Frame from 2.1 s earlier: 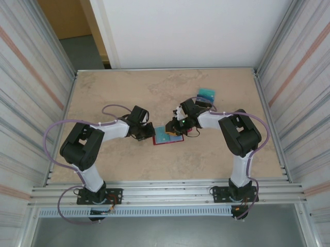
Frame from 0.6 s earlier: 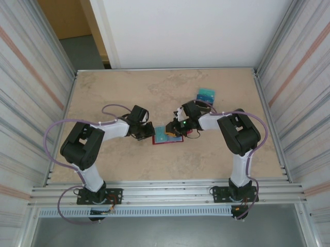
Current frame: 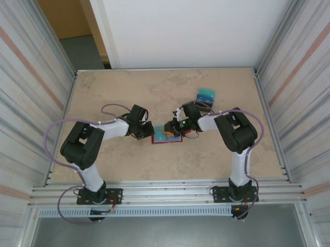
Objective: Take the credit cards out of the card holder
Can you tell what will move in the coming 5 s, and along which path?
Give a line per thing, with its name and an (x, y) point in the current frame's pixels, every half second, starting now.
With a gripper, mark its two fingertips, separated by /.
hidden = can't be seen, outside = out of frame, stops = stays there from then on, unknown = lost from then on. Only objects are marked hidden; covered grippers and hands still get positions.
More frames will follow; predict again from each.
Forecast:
teal credit card: (160, 133) (161, 132) (161, 132) (161, 132) (161, 132) (161, 131) (162, 131) (163, 130) (167, 129) (168, 130) (169, 131)
robot's left gripper: (153, 132)/(154, 132) (153, 132)/(154, 132) (153, 132)/(154, 132) (152, 131)/(154, 130) (157, 128)/(159, 127) stops
robot's right gripper: (162, 132)/(163, 133) (163, 130)/(165, 131) (164, 129)/(165, 130) (165, 129)/(166, 130) (165, 129)/(166, 130) (165, 129)/(166, 130) (166, 129)/(166, 130) (167, 128)/(167, 128) (170, 128)/(170, 128) (166, 128)/(167, 129) (168, 131)/(168, 131)

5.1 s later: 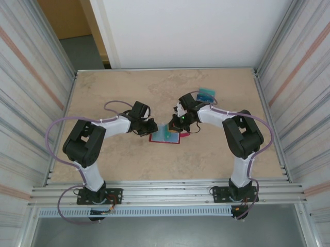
teal credit card: (169, 131) (184, 115) (198, 99) (209, 87) (207, 89) (205, 90) (205, 91) (205, 92) (204, 92) (205, 93) (208, 93)
robot's left gripper: (156, 129)/(157, 129) (154, 129)/(158, 128) (153, 126)/(159, 124) (150, 122)/(159, 119) (143, 123)/(158, 117) (142, 123)/(157, 118) stops
robot's right gripper: (168, 130)/(168, 130) (184, 112)/(184, 112) (210, 96)/(210, 96) (212, 85)/(213, 85) (210, 87)/(210, 87) (209, 90)/(209, 90) (209, 88)/(210, 87) (208, 92)/(208, 92) (205, 93)/(205, 92) (206, 93)/(206, 93) (209, 94)/(210, 93)

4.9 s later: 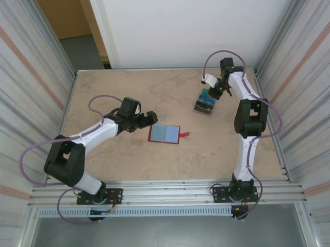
teal credit card: (208, 93) (208, 94) (207, 94) (201, 96) (202, 96) (202, 96) hidden (202, 96) stops
clear stand with cards: (206, 102) (206, 102) (204, 102) (198, 104) stops
robot's left gripper: (141, 124)/(156, 118) (141, 124)/(156, 118) (141, 125)/(156, 119) (140, 124)/(155, 118) (141, 124)/(156, 118) (141, 124)/(155, 118) (128, 124)/(142, 117) (114, 129)/(127, 119) stops
robot's right gripper: (209, 94)/(209, 94) (209, 94)/(209, 94) (205, 96)/(205, 95) (199, 96)/(199, 96) (200, 96)/(201, 94) (202, 83)/(204, 82) (174, 108)/(190, 99) (157, 124)/(170, 119) (149, 132)/(161, 128) (150, 135)/(161, 132) (148, 139)/(159, 135)

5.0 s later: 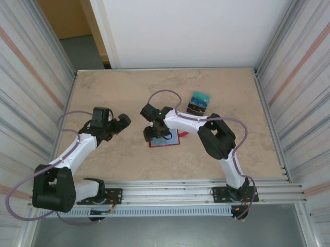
robot's left gripper: (115, 130)/(127, 120) (115, 130)/(128, 120) (116, 130)/(129, 120) (116, 130)/(129, 120) (116, 130)/(129, 120) (117, 129)/(130, 119) (138, 128)/(154, 123) (146, 132)/(160, 130) (147, 132)/(160, 130) (148, 131)/(159, 130) (149, 133)/(157, 132)
robot's right gripper: (148, 139)/(159, 135) (151, 139)/(161, 135) (151, 141)/(162, 137) (153, 142)/(161, 138) (157, 139)/(167, 135) (165, 135)/(172, 132) (175, 135)/(181, 134) (179, 135)/(184, 134) (180, 133)/(185, 132) (176, 126)/(180, 126) (168, 131)/(169, 131)

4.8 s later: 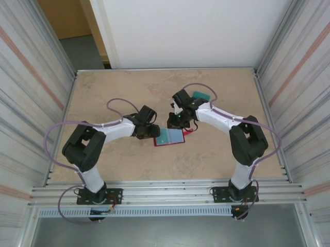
robot's right gripper: (168, 127)/(170, 127) (167, 134)/(170, 134) (166, 135)/(168, 135) (165, 137)/(168, 137) (164, 136)/(167, 137) (162, 135)/(165, 136) (162, 135)/(164, 136) (159, 133)/(161, 134) (161, 130)/(163, 132) stops

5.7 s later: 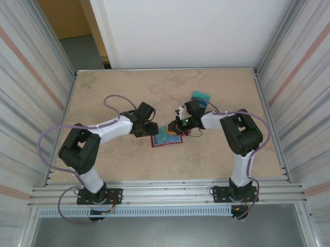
teal credit card: (164, 133) (164, 133) (164, 133) (164, 134) (168, 132) (176, 123) (186, 109) (192, 103) (198, 97) (200, 95) (200, 96)
robot's left gripper: (145, 132)/(156, 130) (146, 134)/(159, 133) (146, 135)/(158, 134) (146, 135)/(157, 134) (146, 135)/(156, 134) (144, 133)/(155, 132) (144, 126)/(155, 125) (137, 123)/(154, 121) (132, 123)/(149, 121) stops
robot's right gripper: (165, 132)/(166, 132) (165, 131)/(166, 132) (165, 131)/(166, 132) (163, 134)/(164, 134) (169, 130)/(169, 130) (174, 124)/(175, 124) (189, 102)/(189, 102) (205, 94)/(205, 93) (208, 93)/(208, 93) (204, 93)/(204, 93) (201, 94)/(201, 94)

